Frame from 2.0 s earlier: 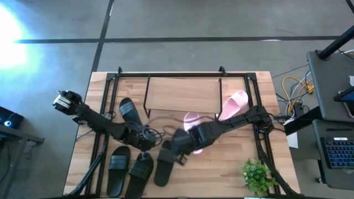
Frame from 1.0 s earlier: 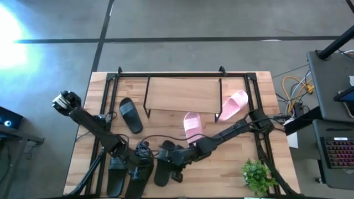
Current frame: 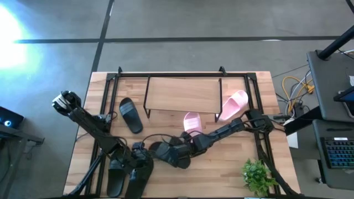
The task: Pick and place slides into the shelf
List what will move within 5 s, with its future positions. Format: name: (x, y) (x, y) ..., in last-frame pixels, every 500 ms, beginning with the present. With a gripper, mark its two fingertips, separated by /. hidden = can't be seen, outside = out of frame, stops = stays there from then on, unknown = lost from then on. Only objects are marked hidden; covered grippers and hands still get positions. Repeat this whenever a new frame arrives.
small black slide: (131, 116) (131, 116) (131, 116) (131, 116) (131, 116) (131, 116) (131, 116) (131, 116) (131, 116) (132, 119) (136, 129)
small black slide: (170, 155) (170, 154) (168, 151) (167, 149) (167, 149) (173, 148) stops
robot's left gripper: (150, 168)/(150, 168) (156, 151)/(156, 151) (164, 135)/(164, 135) (167, 138)/(167, 138) (157, 148)/(157, 148) (168, 144)/(168, 144) (139, 135)/(139, 135) (124, 108)/(124, 108) (125, 102)/(125, 102) (131, 106)/(131, 106) (139, 117)/(139, 117)
robot's right gripper: (172, 150)/(172, 150) (171, 151)/(171, 151) (170, 148)/(170, 148) (178, 143)/(178, 143) (179, 142)/(179, 142) (181, 145)/(181, 145) (182, 147)/(182, 147) (178, 139)/(178, 139) (177, 130)/(177, 130) (177, 126)/(177, 126) (179, 124)/(179, 124)

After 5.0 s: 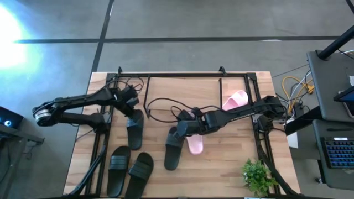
robot's left gripper: (139, 117)/(139, 117) (135, 118)/(135, 118) (133, 124)/(134, 126) (133, 136)/(133, 138) (137, 136)/(137, 140) (138, 132)/(139, 137) (132, 126)/(135, 130) (131, 126)/(133, 130) (131, 124)/(133, 128) (132, 121)/(135, 124) (134, 119)/(136, 122)

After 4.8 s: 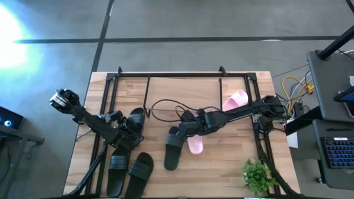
small black slide: (135, 128) (134, 128) (135, 134) (141, 141) (153, 135) (159, 126) (161, 125) (161, 126) (161, 124) stops
robot's left gripper: (133, 120)/(136, 123) (135, 120)/(135, 120) (135, 126)/(135, 126) (140, 125)/(140, 125) (152, 121)/(152, 121) (158, 115)/(158, 115) (161, 115)/(161, 116) (159, 118)/(162, 124) (148, 136)/(149, 143) (139, 150)/(139, 156) (129, 152)/(130, 158)
robot's right gripper: (184, 124)/(184, 124) (184, 124)/(184, 124) (184, 124)/(184, 124) (184, 125)/(184, 125) (185, 126)/(185, 126) (185, 126)/(185, 126) (187, 127)/(187, 127) (187, 127)/(187, 127) (188, 147)/(188, 147) (184, 156)/(184, 151) (176, 148)/(178, 141)

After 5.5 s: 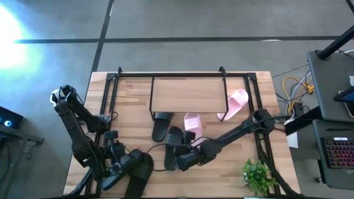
small black slide: (162, 123) (161, 123) (162, 121) (162, 119) (161, 119) (162, 117) (163, 112) stops
small black slide: (174, 148) (172, 146) (178, 135) (180, 131) (178, 123) (178, 119) stops
pink slide: (194, 133) (194, 133) (195, 132) (197, 131) (198, 130) (198, 130) (198, 130) (198, 130) (198, 130) (198, 127) (200, 116)
robot's right gripper: (176, 151)/(178, 143) (174, 141)/(176, 134) (180, 125)/(180, 125) (184, 122)/(184, 121) (179, 113)/(179, 113) (180, 112)/(180, 112) (179, 111)/(182, 107) (175, 120)/(179, 114) (190, 152)/(192, 147) (197, 148)/(197, 148) (194, 141)/(194, 141)

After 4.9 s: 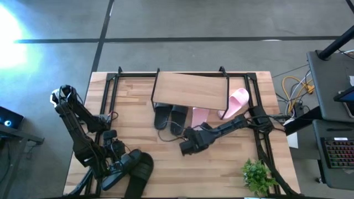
robot's left gripper: (125, 148)/(126, 154) (125, 147)/(126, 153) (127, 146)/(128, 152) (127, 140)/(128, 145) (127, 126)/(129, 130) (124, 109)/(126, 110) (135, 117)/(136, 118) (139, 122)/(139, 123) (144, 114)/(143, 116) (142, 101)/(143, 103) (148, 95)/(150, 97)
robot's right gripper: (195, 138)/(195, 138) (211, 150)/(211, 150) (229, 133)/(229, 133) (244, 111)/(244, 111) (240, 99)/(240, 99) (231, 96)/(231, 96) (229, 93)/(229, 93) (226, 90)/(226, 90) stops

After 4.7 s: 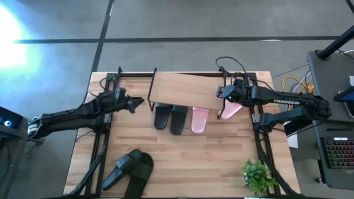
robot's left gripper: (143, 98)/(145, 100) (148, 94)/(151, 95) (146, 87)/(148, 89) (150, 90)/(152, 92) (146, 99)/(147, 101) (150, 102)/(151, 104) (143, 106)/(144, 108) (138, 105)/(138, 108) stops
robot's right gripper: (225, 92)/(225, 92) (226, 93)/(226, 93) (225, 93)/(225, 93) (224, 96)/(224, 96) (223, 96)/(223, 96) (234, 100)/(234, 100) (240, 122)/(242, 121) (233, 129)/(238, 125) (240, 116)/(246, 114) (244, 105)/(248, 109) (243, 110)/(249, 109)

